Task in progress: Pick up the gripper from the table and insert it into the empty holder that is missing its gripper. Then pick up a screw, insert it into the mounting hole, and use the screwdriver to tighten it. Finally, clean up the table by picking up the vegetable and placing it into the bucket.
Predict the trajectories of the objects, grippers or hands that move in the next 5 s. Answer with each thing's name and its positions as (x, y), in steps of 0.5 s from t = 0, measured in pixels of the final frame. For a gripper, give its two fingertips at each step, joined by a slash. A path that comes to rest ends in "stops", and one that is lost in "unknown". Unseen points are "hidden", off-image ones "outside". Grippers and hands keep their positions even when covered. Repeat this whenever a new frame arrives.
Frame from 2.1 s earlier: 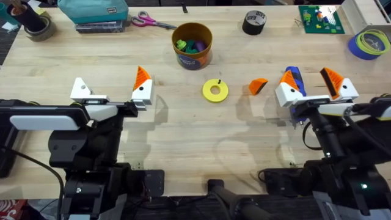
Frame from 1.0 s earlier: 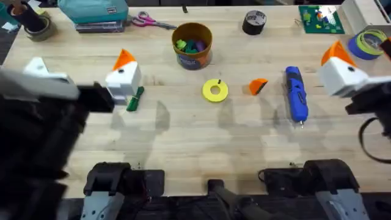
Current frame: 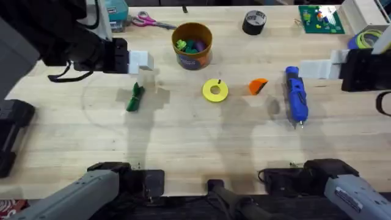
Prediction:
robot's left gripper: (110, 66)/(144, 65) (101, 79)/(134, 78) (117, 93)/(144, 92) (123, 99)/(148, 98) (141, 98)/(141, 98) (136, 92)/(136, 92) (118, 59)/(118, 59) (109, 54)/(109, 54) (85, 39)/(127, 43) (72, 2)/(118, 8) (85, 2)/(128, 8)

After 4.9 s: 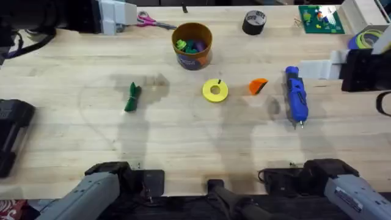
robot's left gripper: (83, 4)/(126, 10) (105, 15)/(144, 24) (115, 32)/(155, 46) (117, 45)/(159, 63) (142, 55)/(178, 81) (175, 86)/(196, 114) (181, 93)/(199, 122) (184, 97)/(201, 128) stops

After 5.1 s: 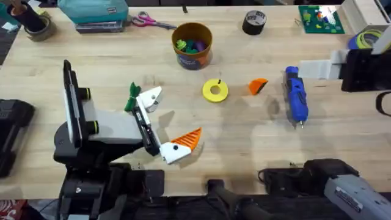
orange gripper fingertip piece: (258, 86) (258, 86) (258, 86) (258, 86) (258, 86) (258, 86) (257, 87) (259, 84) (263, 72) (258, 50) (247, 26)
robot's right gripper: (301, 68)/(339, 68) (289, 61)/(327, 54) (273, 64)/(308, 52) (268, 79)/(300, 72) (256, 86)/(284, 81) (249, 88)/(275, 83) (253, 86)/(269, 83) (261, 84)/(261, 84) (264, 79)/(264, 79) (283, 46)/(283, 46) (253, 29)/(253, 29)

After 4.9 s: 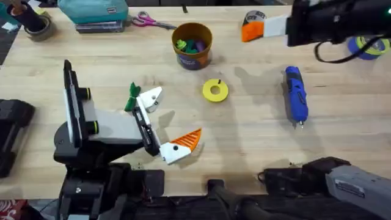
orange gripper fingertip piece: (253, 31) (222, 6) (209, 33) (195, 60) (195, 67) (196, 84) (187, 91) (186, 93) (188, 95) (183, 98) (179, 102)
robot's right gripper: (260, 32)/(260, 32) (232, 10)/(232, 10) (210, 44)/(210, 44) (209, 59)/(209, 59) (209, 66)/(209, 66) (209, 82)/(209, 82) (198, 90)/(198, 90) (198, 90)/(198, 90) (199, 94)/(199, 94) (195, 96)/(195, 96) (192, 100)/(192, 100)

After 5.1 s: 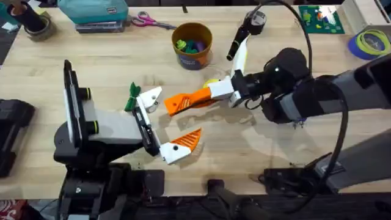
orange gripper fingertip piece: (178, 103) (175, 103) (174, 103) (173, 103) (172, 102) (171, 102) (168, 102) (166, 102) (165, 101) (164, 100) (160, 98)
robot's right gripper: (191, 101)/(191, 101) (189, 100)/(189, 100) (187, 101)/(187, 101) (186, 100)/(186, 100) (185, 99)/(185, 99) (184, 100)/(184, 100) (181, 100)/(181, 100) (178, 99)/(178, 99) (177, 99)/(177, 99) (176, 98)/(176, 98) (172, 96)/(172, 96)

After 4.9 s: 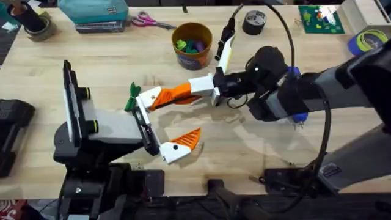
robot's right gripper: (173, 96)/(173, 96) (170, 97)/(170, 97) (170, 96)/(170, 96) (170, 96)/(170, 96) (167, 94)/(167, 94) (167, 94)/(168, 94) (163, 89)/(168, 102) (172, 84)/(176, 99) (202, 63)/(203, 82) (233, 49)/(232, 69) (259, 52)/(283, 56)

